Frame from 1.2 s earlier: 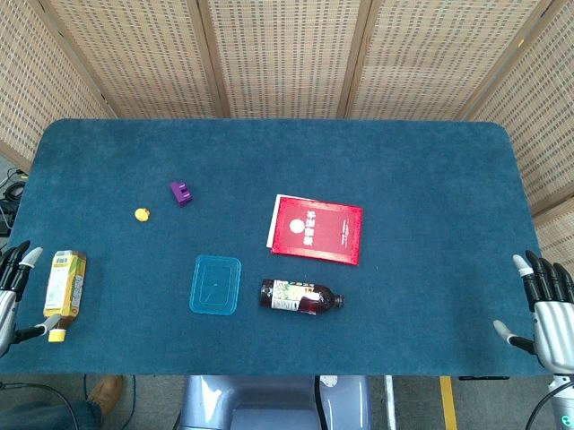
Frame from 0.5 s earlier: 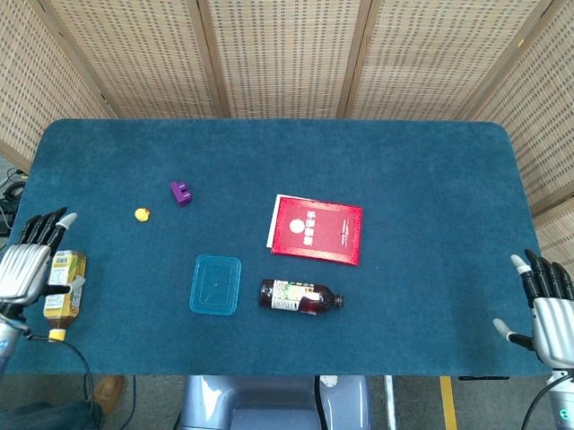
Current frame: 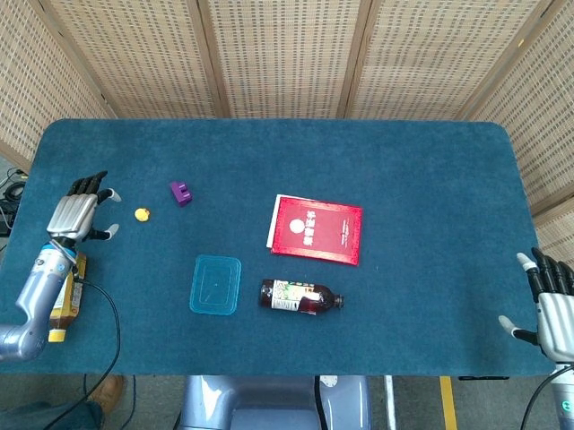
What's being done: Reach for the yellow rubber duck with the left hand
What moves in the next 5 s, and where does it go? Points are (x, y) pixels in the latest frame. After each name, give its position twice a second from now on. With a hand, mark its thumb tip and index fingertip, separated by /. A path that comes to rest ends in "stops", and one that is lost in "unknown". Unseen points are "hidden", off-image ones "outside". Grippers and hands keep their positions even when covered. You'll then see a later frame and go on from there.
yellow rubber duck: (142, 215) (142, 215) (142, 215) (142, 215) (152, 216) (196, 225) (217, 240) (221, 244) stops
left robot hand: (117, 227)/(119, 200) (128, 220)/(130, 201) (136, 221)/(138, 204) (141, 221)/(143, 208) (150, 222)/(153, 209) (192, 232)/(198, 217) (214, 247)/(220, 233) (214, 252)/(223, 232) (200, 250)/(209, 211) (145, 252)/(140, 192) (92, 267)/(70, 202)
right robot hand: (500, 317)/(518, 254) (502, 315)/(521, 253) (505, 312)/(524, 252) (507, 312)/(526, 251) (506, 311)/(526, 251) (506, 311)/(527, 250) (513, 312)/(536, 251) stops

